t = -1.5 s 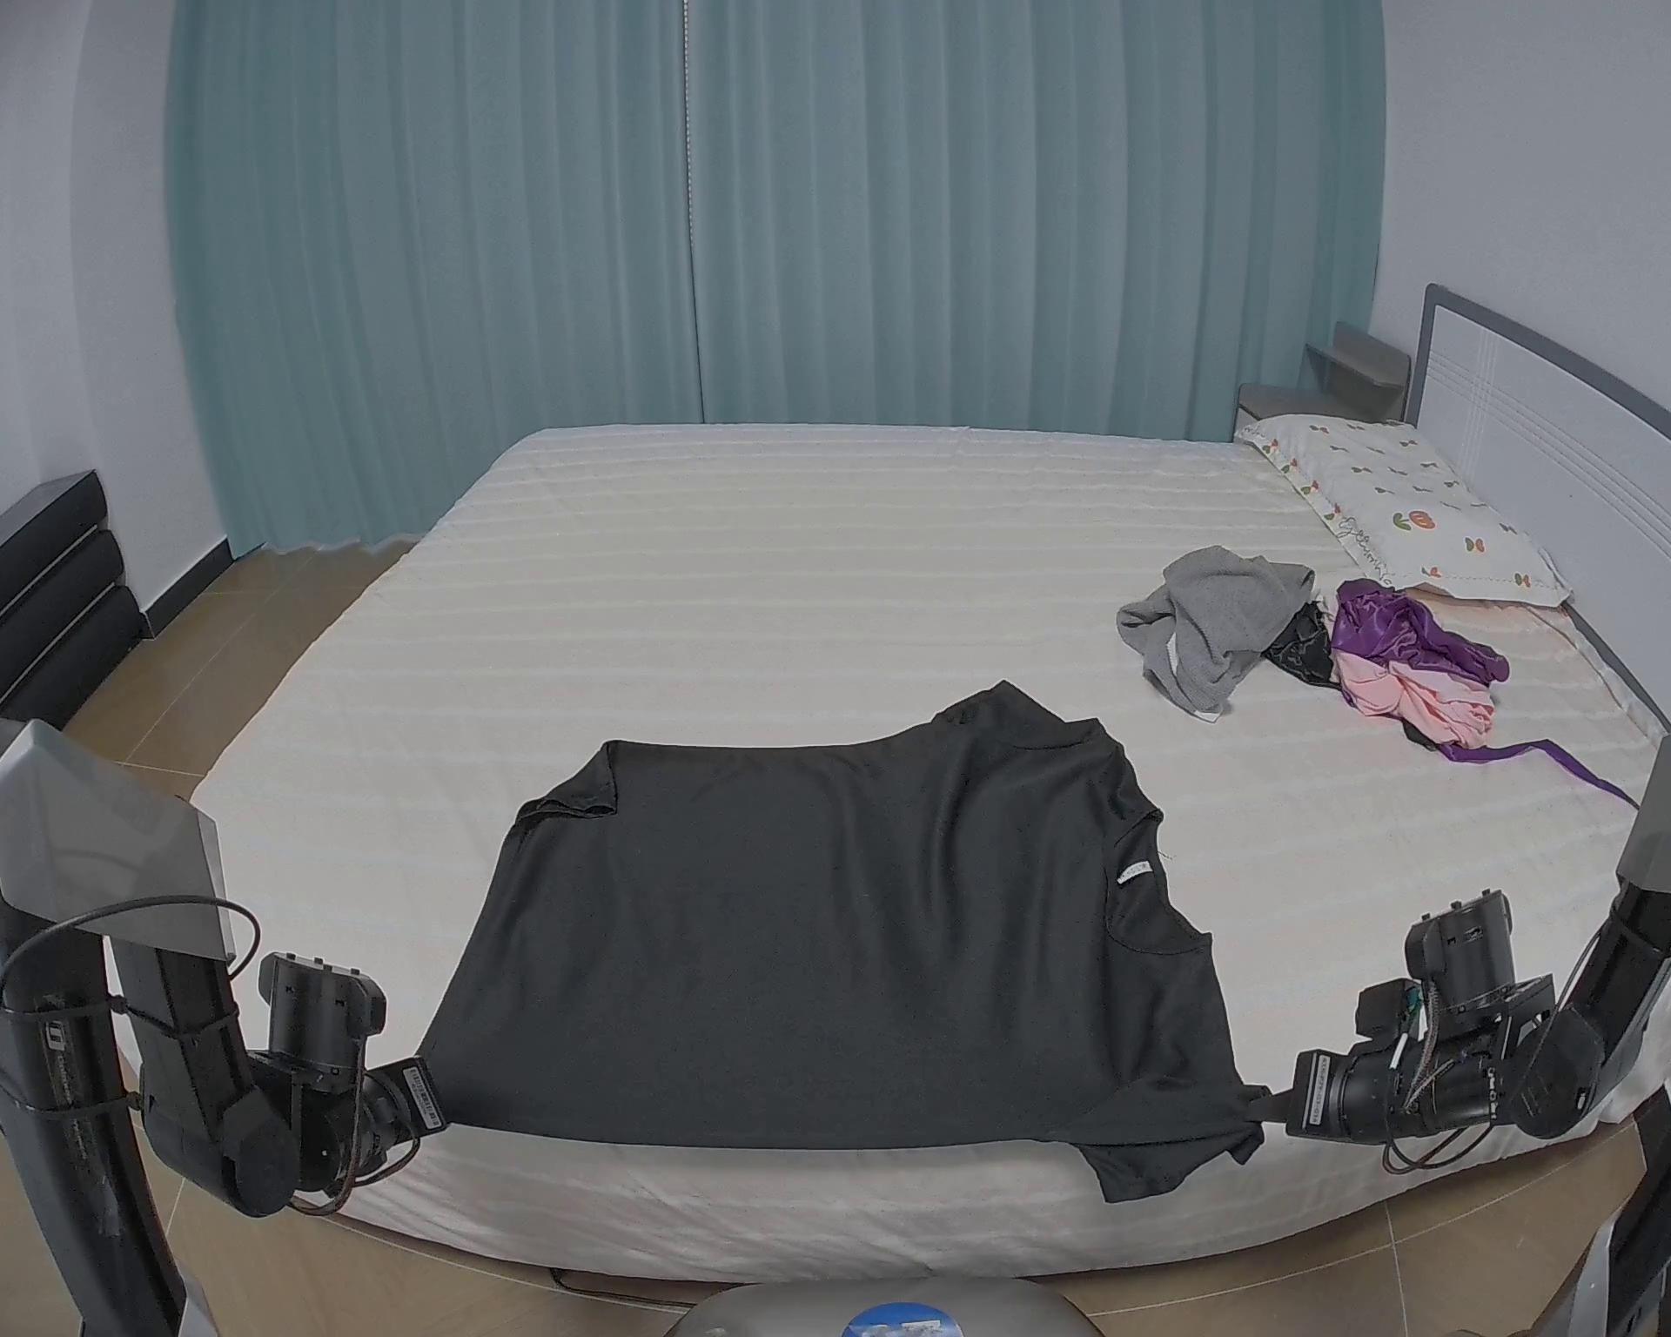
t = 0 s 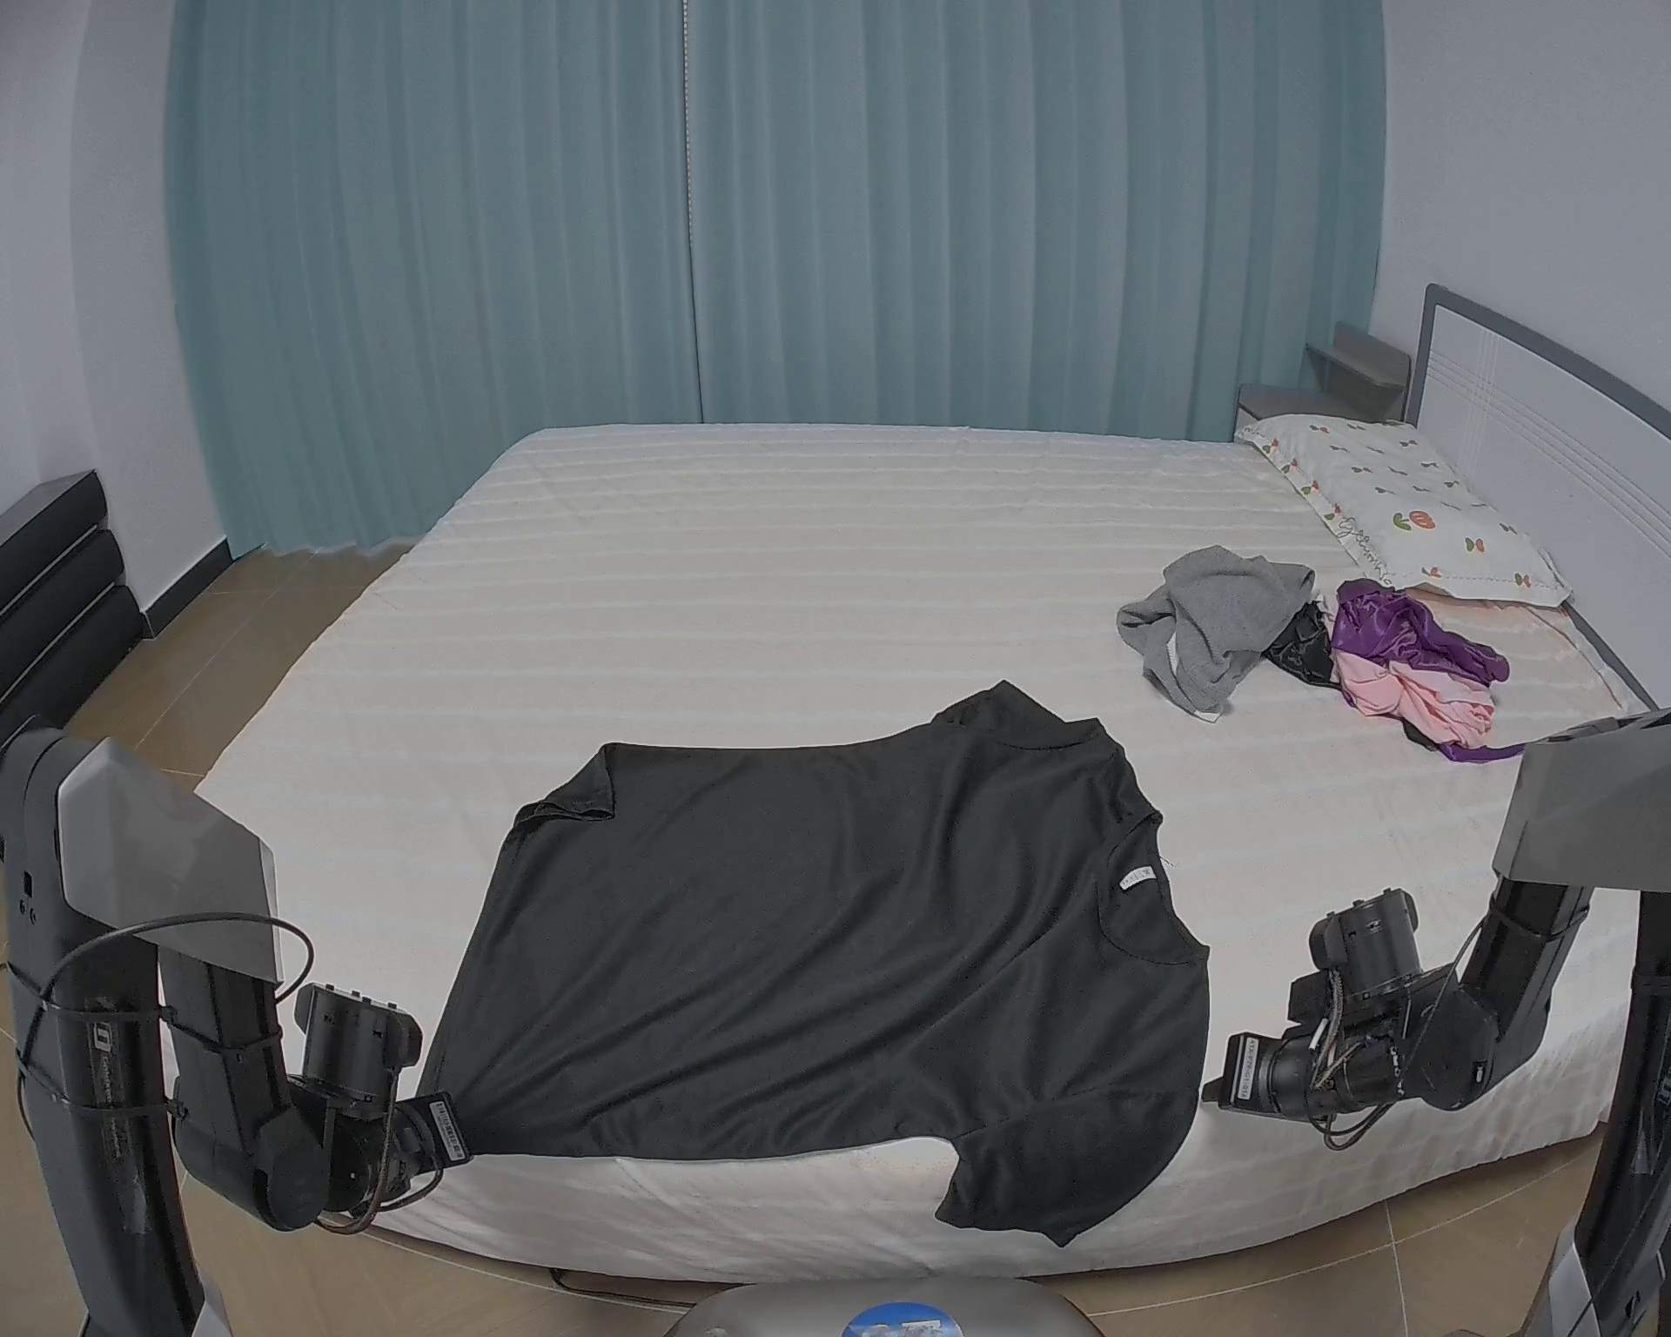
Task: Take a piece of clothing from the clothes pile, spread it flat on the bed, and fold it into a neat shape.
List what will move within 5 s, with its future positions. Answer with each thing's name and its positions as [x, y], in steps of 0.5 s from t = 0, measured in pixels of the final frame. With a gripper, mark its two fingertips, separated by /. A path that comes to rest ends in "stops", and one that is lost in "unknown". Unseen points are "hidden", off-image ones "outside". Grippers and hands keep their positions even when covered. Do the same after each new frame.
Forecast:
black T-shirt: [859, 948] [859, 948] [859, 948] [862, 950] [872, 961] [872, 964] [883, 964] [895, 965] [906, 966] [915, 988] [924, 1010]
robot's left gripper: [418, 1130]/[424, 1128] [419, 1129]/[425, 1127] [419, 1128]/[425, 1127] [419, 1130]/[425, 1129] [420, 1137]/[427, 1136] [405, 1132]/[467, 1113] [378, 1090]/[474, 1050] [358, 1049]/[449, 1000] [351, 1045]/[440, 995] [367, 1050]/[454, 996] [384, 1062]/[474, 1010]
robot's right gripper: [1208, 1092]/[1213, 1093] [1208, 1074]/[1245, 1082] [1121, 1055]/[1204, 1072] [1191, 1081]/[1197, 1081] [1245, 1107]/[1250, 1107] [1202, 1085]/[1274, 1095] [1213, 1003]/[1297, 1037] [1241, 971]/[1323, 1012] [1242, 966]/[1324, 1008] [1234, 970]/[1316, 1011] [1233, 976]/[1315, 1017]

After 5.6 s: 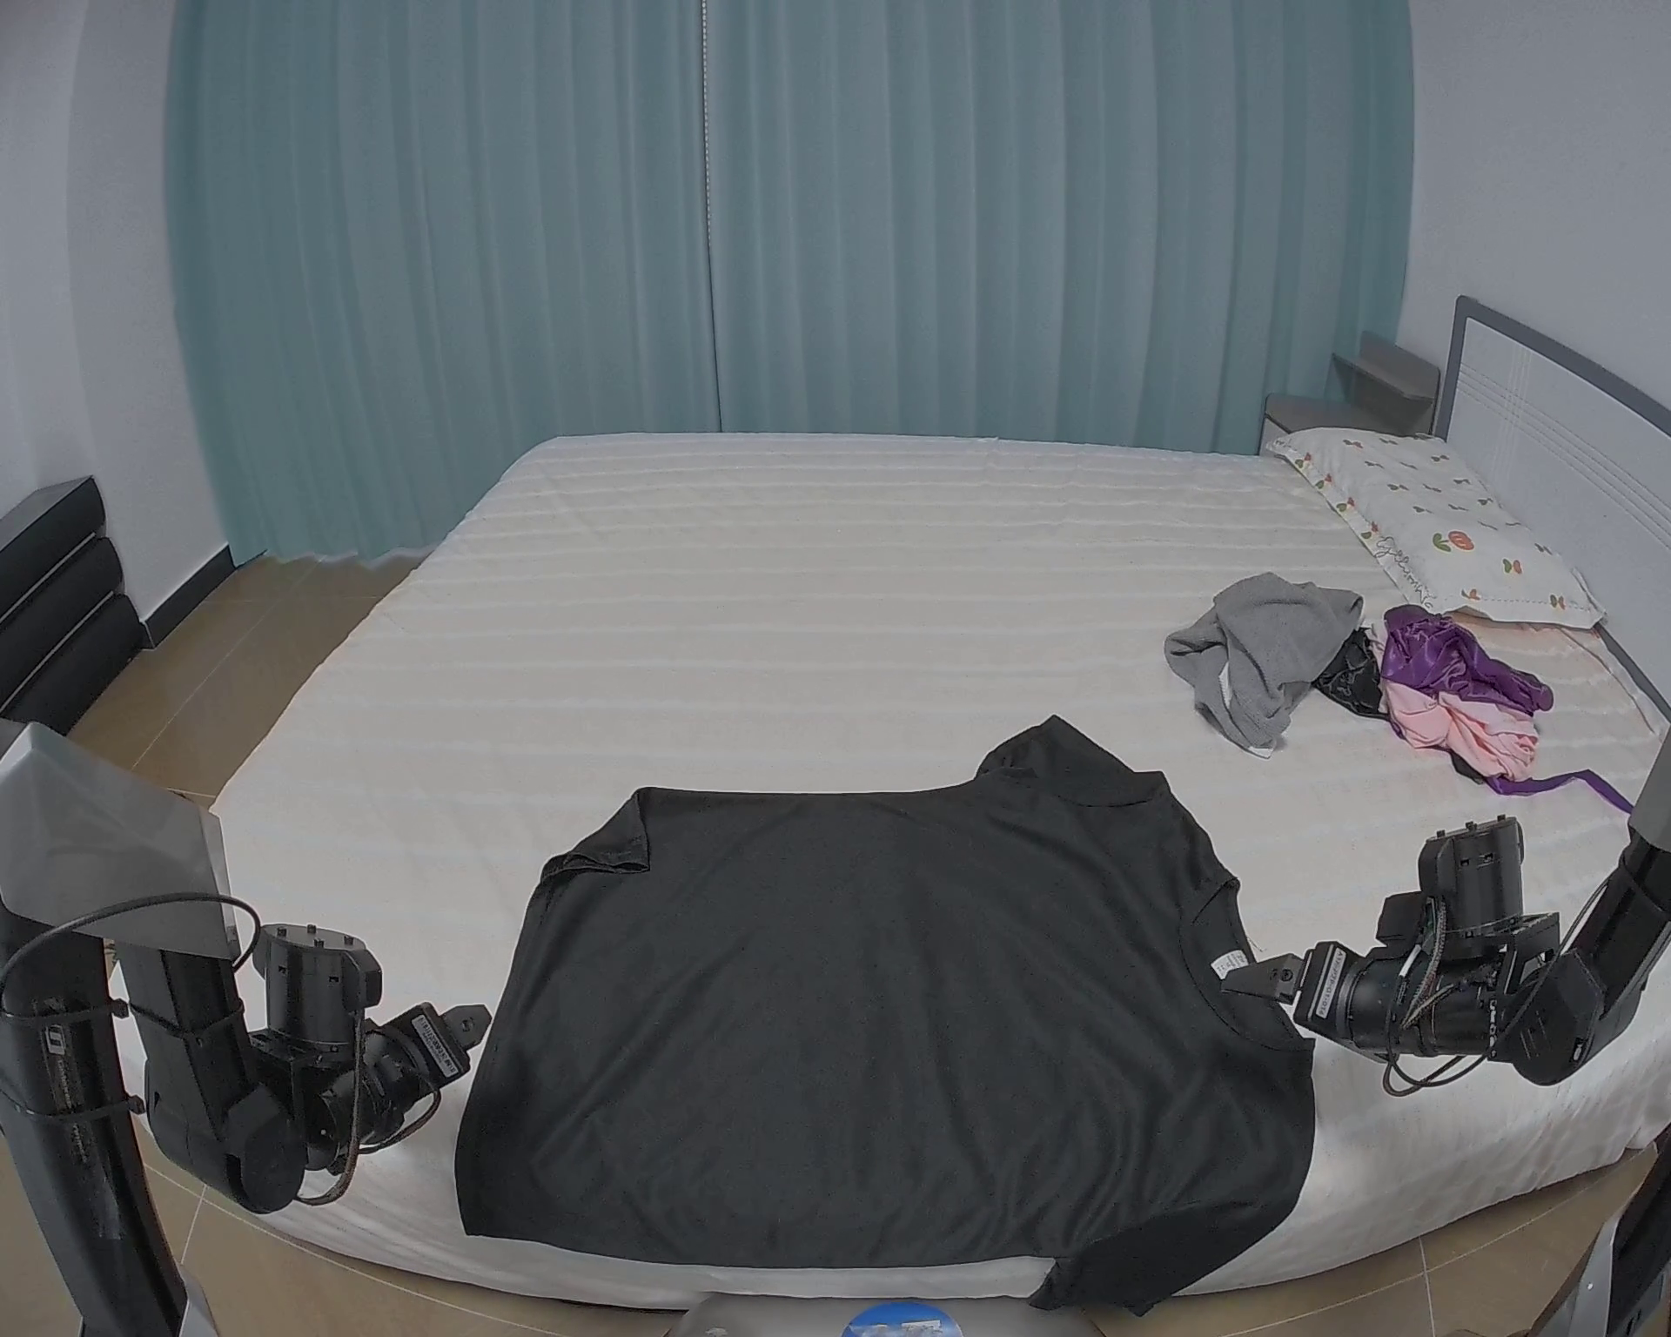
robot's left gripper: [389, 1067]/[480, 1016] [409, 1001]/[498, 946] [531, 878]/[623, 823] [638, 873]/[723, 813] [652, 854]/[733, 794] [563, 767]/[632, 701] [550, 778]/[608, 701] [614, 830]/[678, 751] [616, 845]/[686, 774] [548, 789]/[609, 717] [524, 804]/[583, 732]
robot's right gripper: [1229, 983]/[1311, 1024] [1214, 958]/[1296, 1003] [1216, 939]/[1295, 991] [1213, 944]/[1291, 1000] [1202, 949]/[1280, 1004] [1188, 945]/[1269, 998] [1188, 948]/[1270, 1000] stops

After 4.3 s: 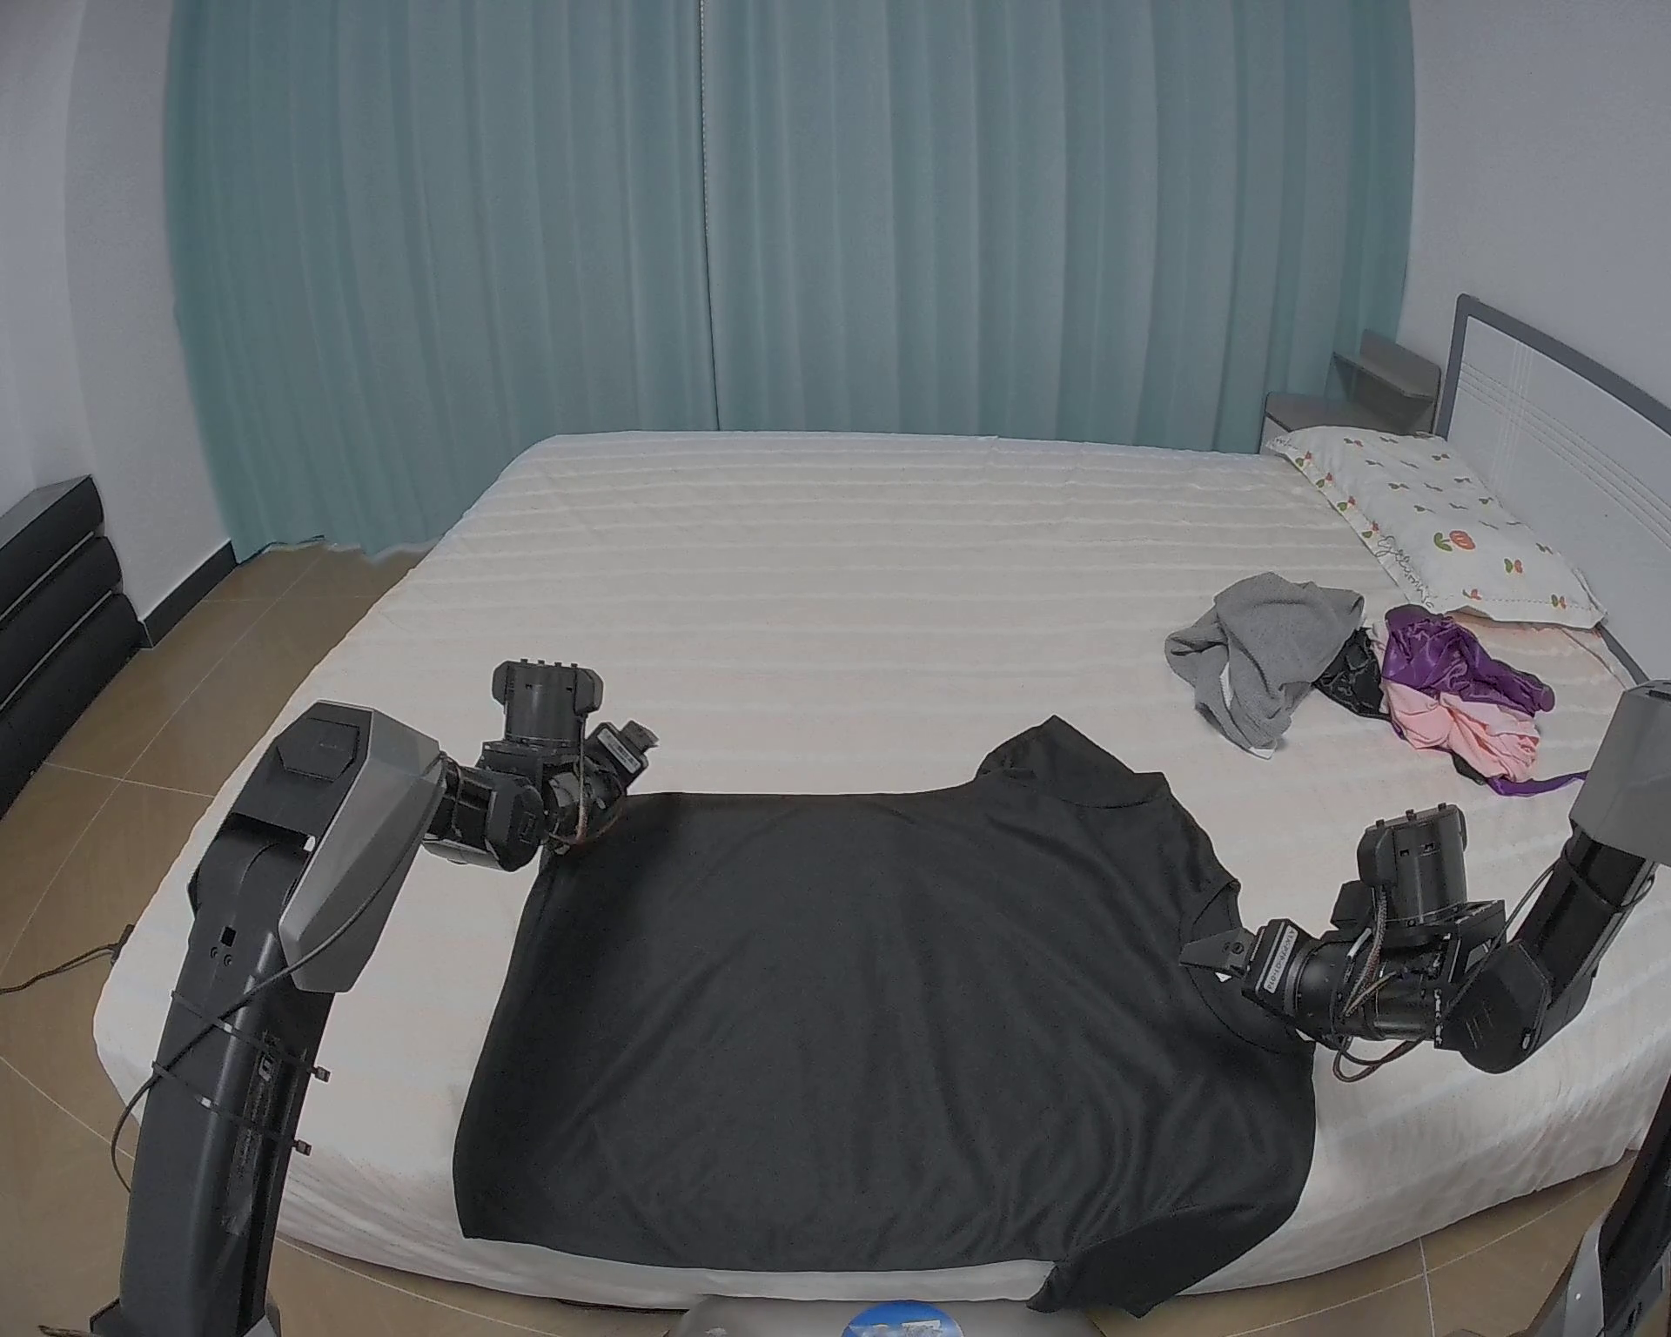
black T-shirt: [909, 1029] [907, 1028] [906, 1027] [905, 1025] [902, 1022] [901, 1018] [901, 1018] [901, 1014] [905, 969] [904, 958] [906, 977]
robot's left gripper: [580, 815]/[646, 744] [529, 793]/[587, 720] [533, 828]/[595, 756] [576, 802]/[581, 796] [558, 755]/[561, 751] [554, 748]/[557, 743] [555, 754]/[558, 749] [557, 750]/[560, 746] [538, 704]/[541, 699] [540, 705]/[543, 701] [553, 740]/[556, 736]
robot's right gripper: [1186, 959]/[1269, 1010] [1183, 960]/[1266, 1011] [1183, 959]/[1266, 1010] [1193, 920]/[1271, 975] [1197, 801]/[1268, 861] [1152, 779]/[1224, 826] [1148, 796]/[1206, 833] [1181, 787]/[1185, 789] [1226, 704]/[1230, 707] [1222, 691]/[1226, 694] [1201, 746]/[1205, 748]

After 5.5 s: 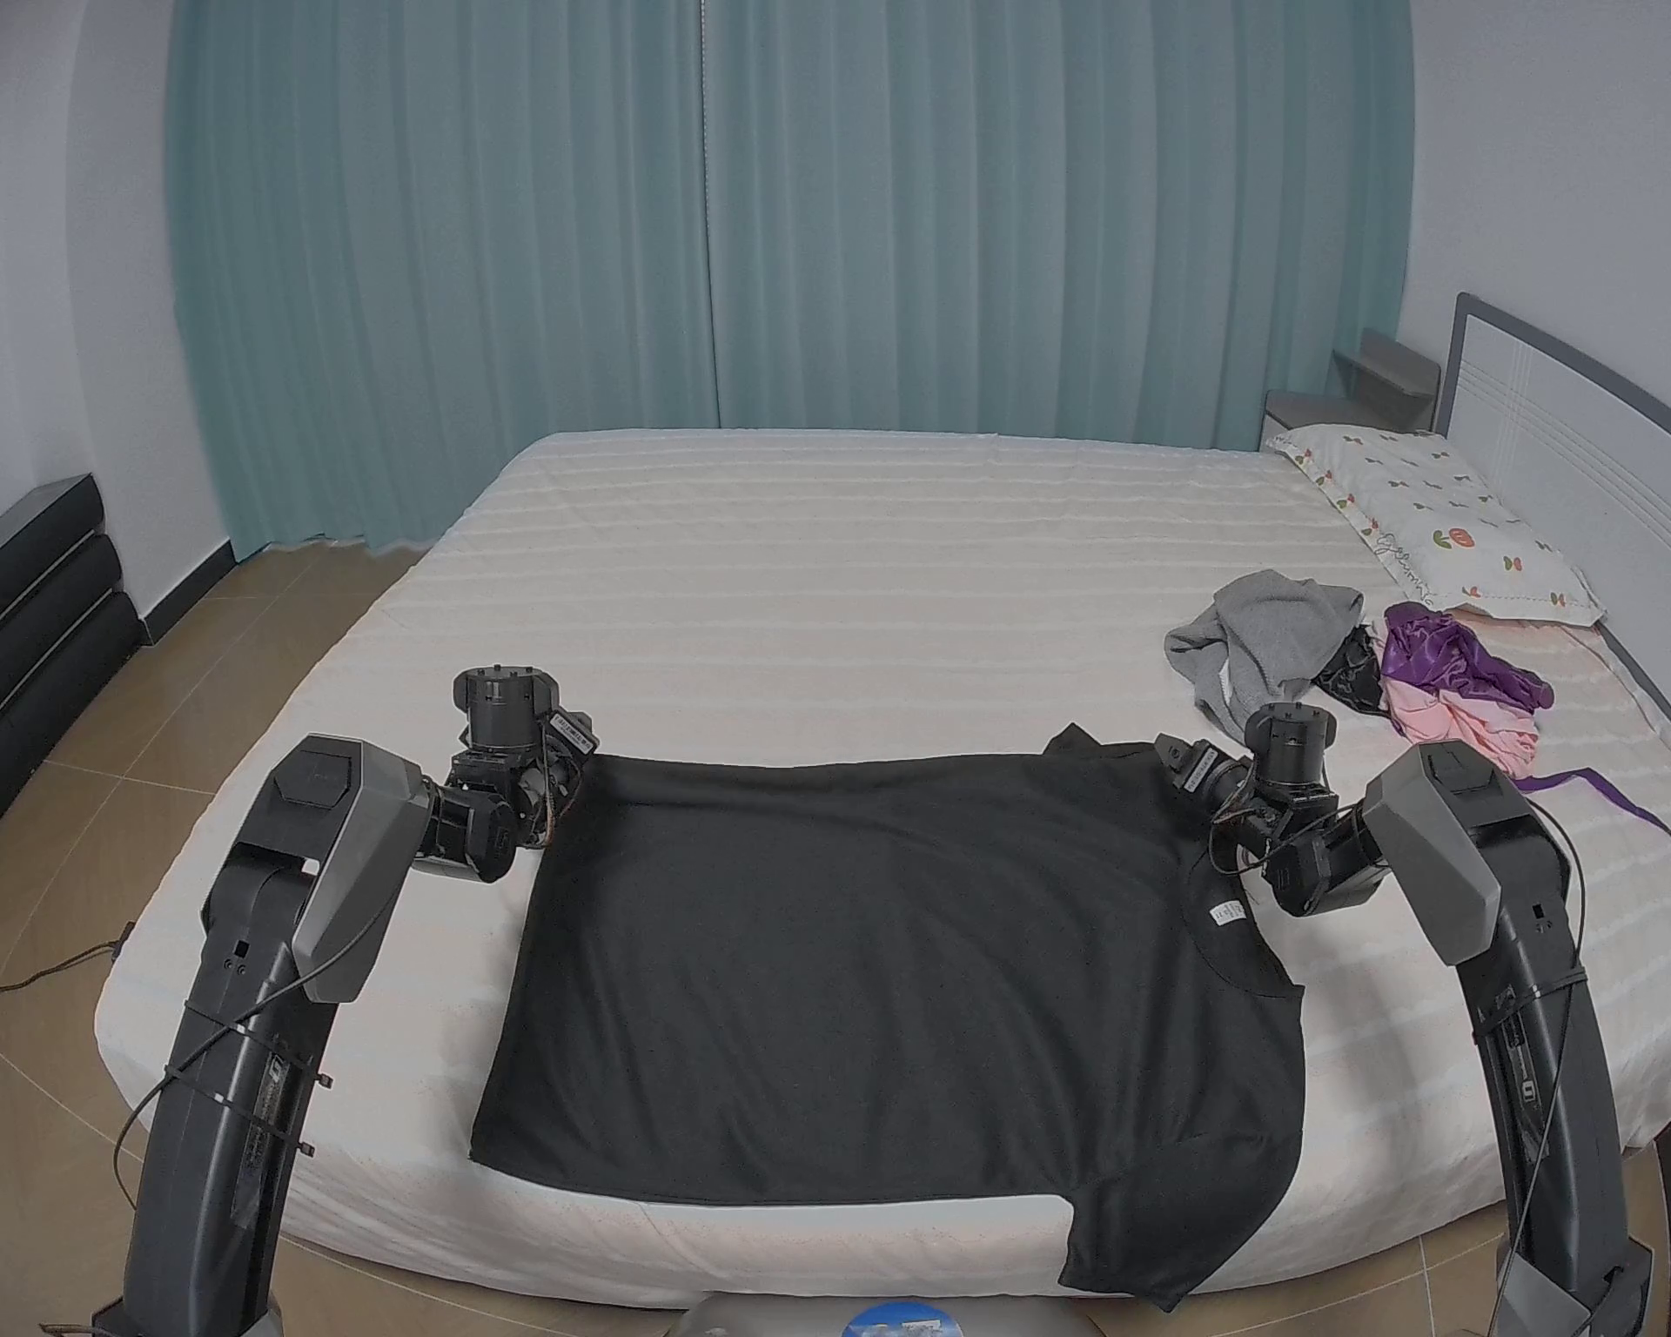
black T-shirt: [906, 984] [906, 984] [906, 984] [907, 972] [908, 954] [907, 940] [891, 943] stops
robot's left gripper: [539, 777]/[581, 724] [515, 795]/[569, 717] [483, 877]/[544, 789] [457, 976]/[523, 880] [451, 1026]/[519, 932] [450, 1028]/[519, 935] [453, 1025]/[520, 931] [425, 1041]/[498, 966] [428, 1086]/[513, 1036] [449, 1089]/[541, 1049] [449, 1094]/[540, 1060]
robot's right gripper: [1167, 743]/[1233, 787] [1196, 781]/[1263, 831] [1267, 819]/[1336, 879] [1313, 913]/[1379, 969] [1305, 940]/[1371, 996] [1302, 943]/[1369, 999] [1286, 949]/[1355, 1002] [1260, 958]/[1331, 1009] stops

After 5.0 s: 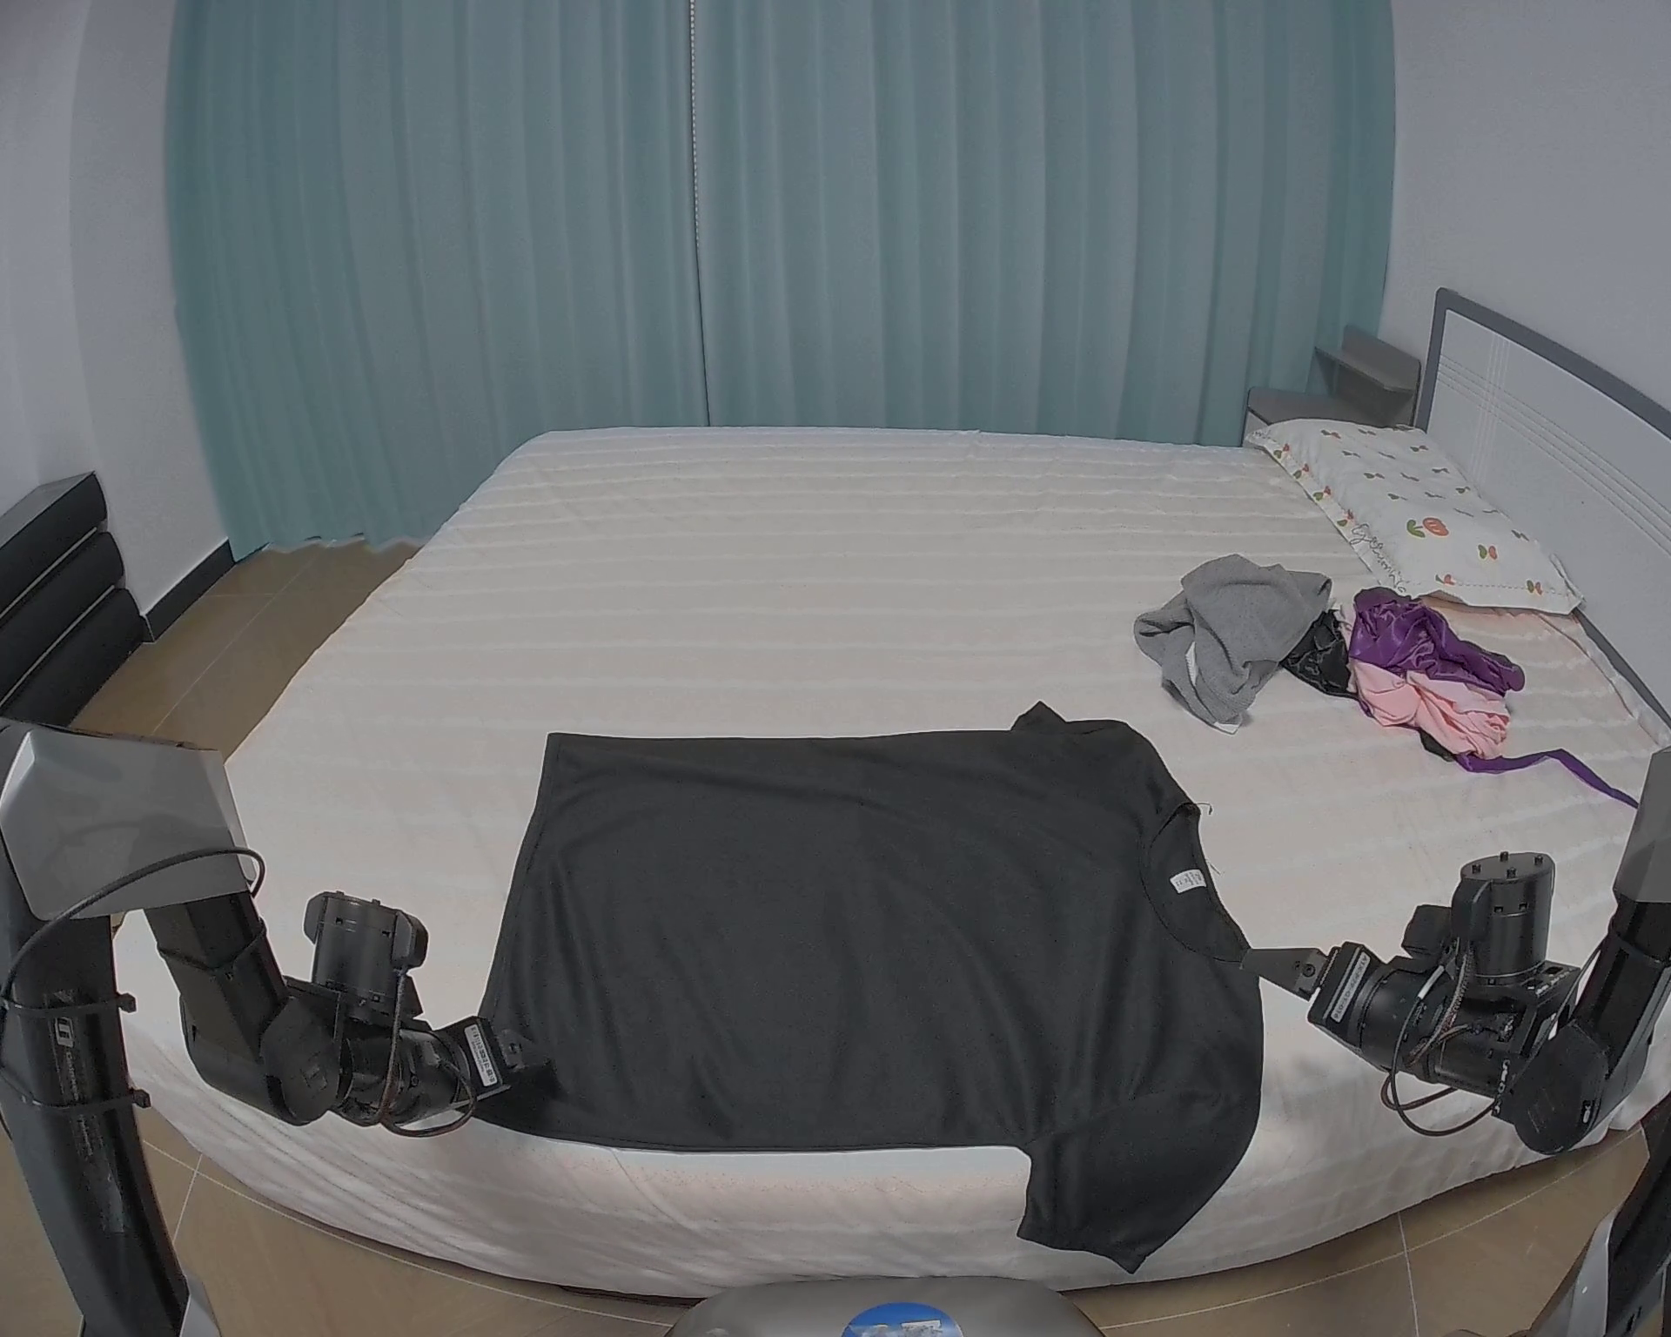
robot's left gripper: [449, 1094]/[540, 1060] [471, 1078]/[477, 1076] [459, 1076]/[464, 1073] [459, 1065]/[464, 1062] stops
robot's right gripper: [1249, 961]/[1321, 1012] [1246, 992]/[1319, 1040] [1229, 1033]/[1305, 1074] [1188, 1025]/[1266, 1064] [1195, 1045]/[1237, 1065] [1246, 982]/[1250, 985] [1198, 942]/[1260, 980] [1196, 1040]/[1275, 1064] [1156, 1080]/[1239, 1093] [1160, 1080]/[1242, 1094] [1191, 1077]/[1205, 1080]

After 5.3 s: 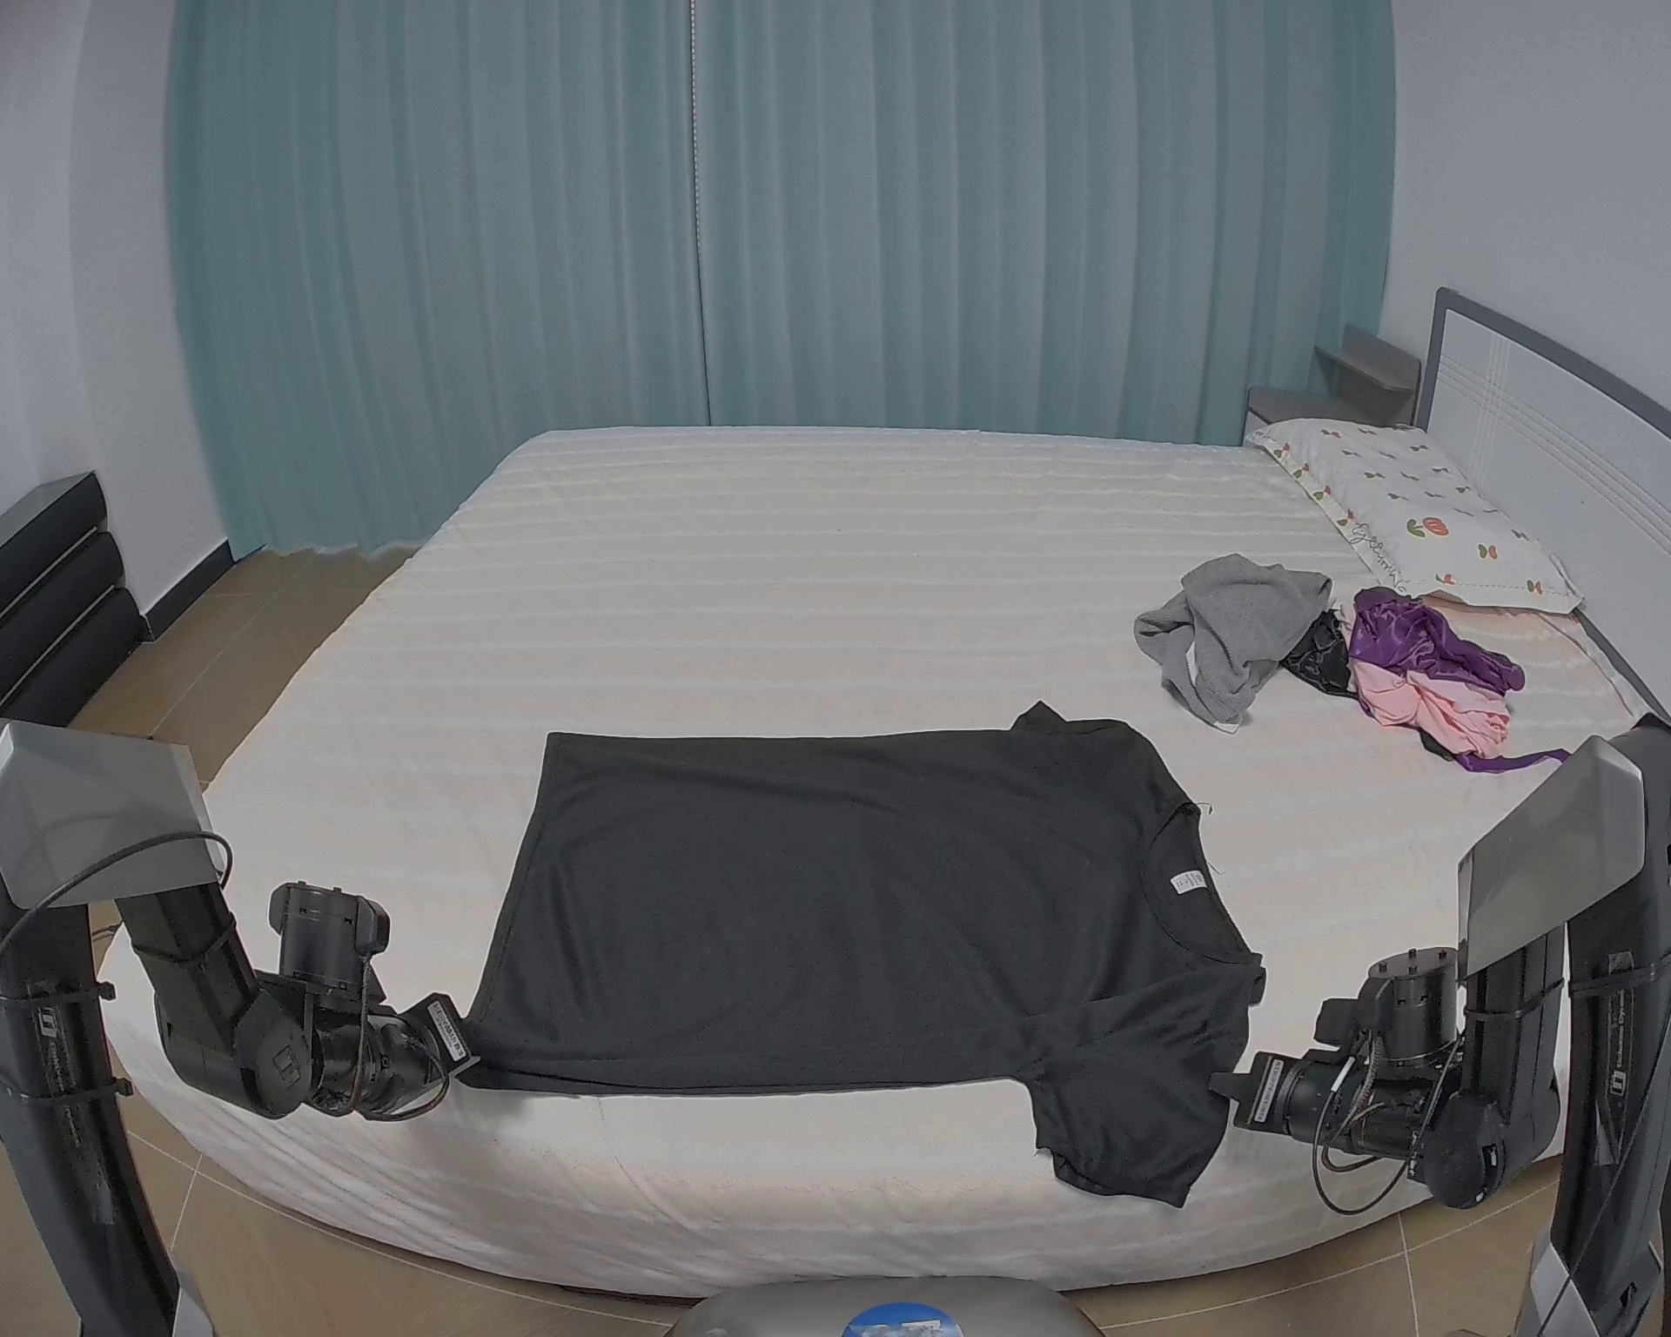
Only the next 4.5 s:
black T-shirt: [882, 922] [885, 935] [881, 954] [882, 985] [882, 1014] [880, 1037] [882, 1056] [887, 1012] [890, 990] [890, 995]
robot's left gripper: [460, 1061]/[465, 1058] [447, 1074]/[452, 1071] [426, 1099]/[432, 1097] [414, 1129]/[420, 1128] [395, 1163]/[402, 1163] [385, 1181]/[392, 1183] [367, 1190]/[374, 1192] [376, 1077]/[384, 1077] [395, 1012]/[402, 1011] [370, 1058]/[377, 1058]
robot's right gripper: [1217, 1082]/[1222, 1083] [1260, 1093]/[1264, 1095] [1271, 1136]/[1275, 1137] [1307, 1176]/[1312, 1176] [1326, 1169]/[1331, 1169] [1337, 1189]/[1342, 1188] [1353, 1215]/[1358, 1214] [1359, 1144]/[1364, 1143] [1348, 1045]/[1352, 1046] [1362, 1087]/[1367, 1087]

